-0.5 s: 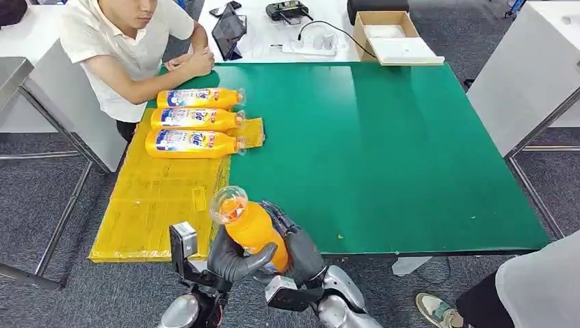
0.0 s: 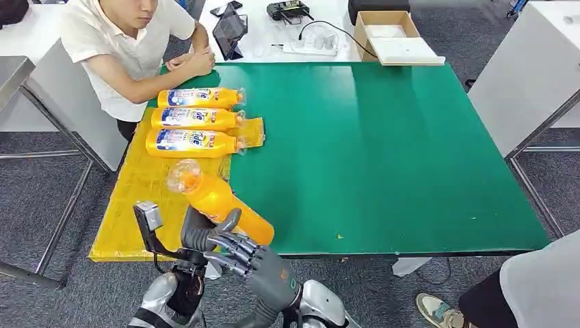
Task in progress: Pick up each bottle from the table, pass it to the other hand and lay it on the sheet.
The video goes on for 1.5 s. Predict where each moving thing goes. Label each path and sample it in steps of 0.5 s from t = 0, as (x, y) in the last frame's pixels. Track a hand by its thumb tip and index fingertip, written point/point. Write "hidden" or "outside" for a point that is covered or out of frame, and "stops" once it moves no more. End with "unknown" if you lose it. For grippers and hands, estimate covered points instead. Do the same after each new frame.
orange detergent bottle: (224, 205) (204, 192) (212, 184) (193, 179)
left robot hand: (237, 211)/(197, 198) (223, 198)/(178, 186) (229, 198)/(204, 166) (217, 193)/(209, 158)
bystander's hand: outside outside (555, 143)/(537, 151) (529, 142)/(508, 156)

